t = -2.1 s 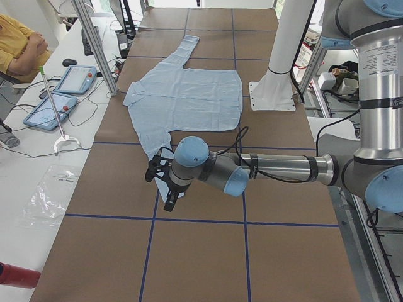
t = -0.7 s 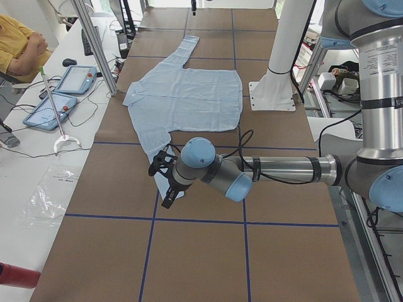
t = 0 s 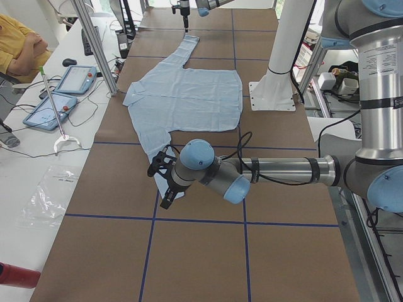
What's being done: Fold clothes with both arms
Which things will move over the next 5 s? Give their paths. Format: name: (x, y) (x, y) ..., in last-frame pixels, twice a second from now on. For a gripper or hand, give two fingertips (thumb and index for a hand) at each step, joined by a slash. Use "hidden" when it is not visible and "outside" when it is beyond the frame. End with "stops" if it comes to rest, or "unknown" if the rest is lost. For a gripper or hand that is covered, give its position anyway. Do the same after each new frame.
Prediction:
reacher stick with green handle: (55, 110) (55, 110) (55, 110) (55, 110) (55, 110) (50, 98) (36, 63) (22, 28) (32, 18) (46, 13) (46, 14)
hand on the left: (35, 34)/(41, 38) (36, 34)/(41, 38) (36, 35)/(42, 39) (38, 47)/(43, 52) (40, 59)/(43, 65) (40, 65)/(44, 71) (37, 58)/(42, 63) (34, 51)/(41, 55) (35, 46)/(41, 48) (36, 40)/(42, 42) (39, 49)/(44, 51)
hand on the right: outside outside outside outside outside (16, 61)/(15, 65) (20, 53)/(21, 57) (23, 45)/(27, 50) (33, 29)/(38, 32) (43, 12)/(48, 13) (45, 10)/(50, 11)
robot's right gripper: (187, 33)/(186, 28) (187, 36)/(186, 32) (188, 37)/(188, 32) (189, 37)/(189, 33) (188, 37)/(188, 36) (187, 37)/(187, 37) (185, 35)/(185, 35) (179, 44)/(179, 44) (174, 63)/(174, 63) (162, 81)/(162, 81) (157, 87)/(157, 87)

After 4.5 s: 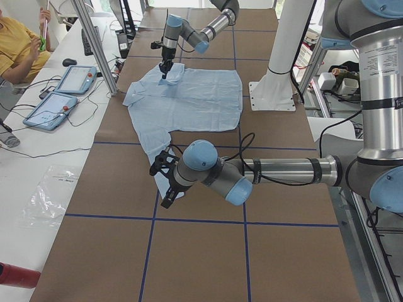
hand on the left: (37, 40)/(42, 42) (39, 50)/(44, 52) (42, 59)/(46, 62) (43, 64)/(47, 67) stops
hand on the right: (44, 11)/(49, 12) (45, 10)/(50, 11) (46, 10)/(51, 10) (44, 9)/(49, 9) (43, 8)/(46, 7) (42, 8)/(42, 5) (42, 8)/(43, 5) (43, 8)/(48, 7) (43, 10)/(42, 4) stops
robot's left gripper: (165, 202)/(177, 182) (165, 202)/(177, 182) (165, 202)/(177, 182) (167, 202)/(179, 182) (166, 198)/(176, 179) (168, 193)/(173, 173) (177, 191)/(178, 172) (180, 197)/(179, 179) (183, 195)/(183, 178) (184, 196)/(184, 179) (185, 194)/(184, 184)
robot's right gripper: (162, 82)/(162, 82) (157, 87)/(157, 87) (155, 89)/(155, 89) (156, 93)/(158, 92) (156, 94)/(165, 93) (159, 83)/(168, 83) (160, 73)/(167, 71) (162, 70)/(169, 68) stops

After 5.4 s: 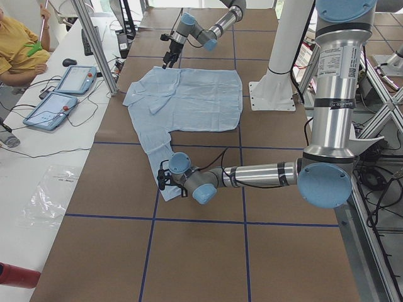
light blue shirt: (181, 109) (181, 107) (182, 104) (183, 102) stops
reacher stick with green handle: (43, 19) (31, 11) hidden hidden hidden hidden (39, 44) hidden hidden hidden hidden
hand on the left: (43, 64)/(47, 67) (43, 64)/(47, 67) (31, 51)/(34, 55) (18, 37)/(20, 41) (4, 23)/(6, 27) outside (17, 65)/(22, 72) outside outside outside outside
hand on the right: (43, 10)/(42, 5) (32, 9)/(28, 4) outside outside outside outside (30, 47)/(35, 51) (39, 54)/(43, 58) (43, 57)/(47, 60) (44, 57)/(48, 60) outside
robot's left gripper: (184, 187)/(184, 187) (174, 152)/(174, 152) (171, 93)/(171, 92) (176, 66)/(176, 66) (183, 65)/(180, 55) (190, 69)/(187, 55) (196, 79)/(195, 63) (197, 82)/(196, 67) (196, 84)/(195, 69) (195, 87)/(193, 71) (194, 88)/(193, 73)
robot's right gripper: (164, 69)/(170, 68) (164, 68)/(169, 66) (163, 60)/(168, 57) (165, 54)/(169, 51) (167, 54)/(171, 51) (184, 63)/(188, 60) (210, 69)/(214, 64) (223, 74)/(229, 69) (229, 76)/(234, 71) (233, 72)/(238, 66) (235, 74)/(240, 68)

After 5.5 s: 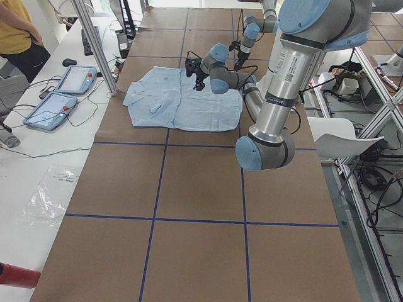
reacher stick with green handle: hidden hidden hidden (55, 36) hidden hidden hidden hidden hidden (63, 19) (47, 30)
hand on the left: (40, 39)/(42, 45) (45, 49)/(48, 54) (47, 39)/(50, 44) (50, 27)/(52, 31) outside outside outside outside outside (55, 7)/(54, 12) (37, 11)/(35, 16)
robot's left gripper: (194, 89)/(193, 74) (194, 89)/(192, 74) (194, 89)/(193, 74) (194, 89)/(193, 74) (199, 91)/(197, 77) (217, 114)/(214, 100) (233, 122)/(228, 110) (234, 127)/(229, 116) (233, 130)/(228, 121) stops

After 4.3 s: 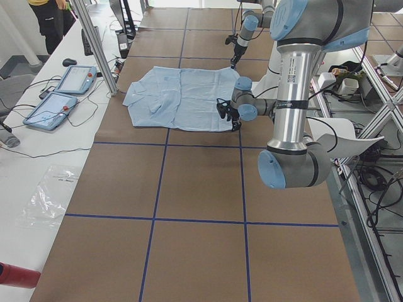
light blue shirt: (184, 99) (184, 99) (184, 99) (184, 99) (184, 97) (186, 95) (189, 95) (190, 95) (182, 96) (174, 98) (171, 98)
reacher stick with green handle: (71, 14) (54, 25) (38, 35) (22, 46) (28, 48) (28, 49) (24, 49) (20, 49) hidden hidden hidden
hand on the left: (64, 4)/(63, 9) (46, 9)/(44, 14) (27, 14)/(25, 19) (9, 18)/(7, 23) (13, 21)/(12, 27) (14, 21)/(12, 28) (11, 20)/(9, 26) (9, 20)/(7, 25) outside outside outside
robot's left gripper: (233, 131)/(228, 122) (233, 131)/(229, 123) (234, 131)/(231, 124) (233, 129)/(231, 126) (234, 115)/(234, 115) (245, 105)/(245, 105) (246, 104)/(246, 104) (237, 102)/(237, 102) (210, 102)/(210, 102) (183, 111)/(183, 111) (169, 115)/(169, 115)
robot's right gripper: (232, 69)/(232, 69) (232, 69)/(232, 69) (232, 69)/(232, 69) (232, 69)/(232, 69) (231, 68)/(231, 68) (236, 62)/(236, 62) (241, 57)/(241, 57) (238, 56)/(238, 56) (216, 57)/(216, 57) (191, 53)/(191, 53) (171, 58)/(171, 58)

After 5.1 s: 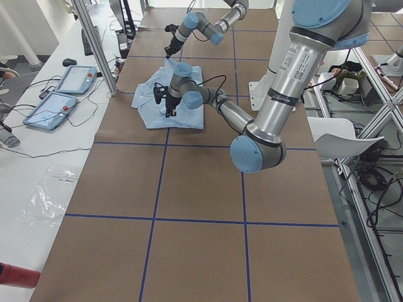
robot's left gripper: (168, 116)/(168, 116) (160, 124)/(160, 124) (155, 125)/(155, 125) (154, 126)/(154, 126) (153, 129)/(152, 124) (150, 128)/(150, 122) stops
robot's right gripper: (168, 58)/(168, 58) (161, 65)/(161, 65) (158, 63)/(158, 63) (157, 62)/(158, 62) (156, 64)/(158, 64) (164, 65)/(172, 63) (184, 65)/(192, 63) (189, 68)/(196, 66) (191, 69)/(195, 68) (194, 67)/(194, 67) (210, 60)/(210, 60)

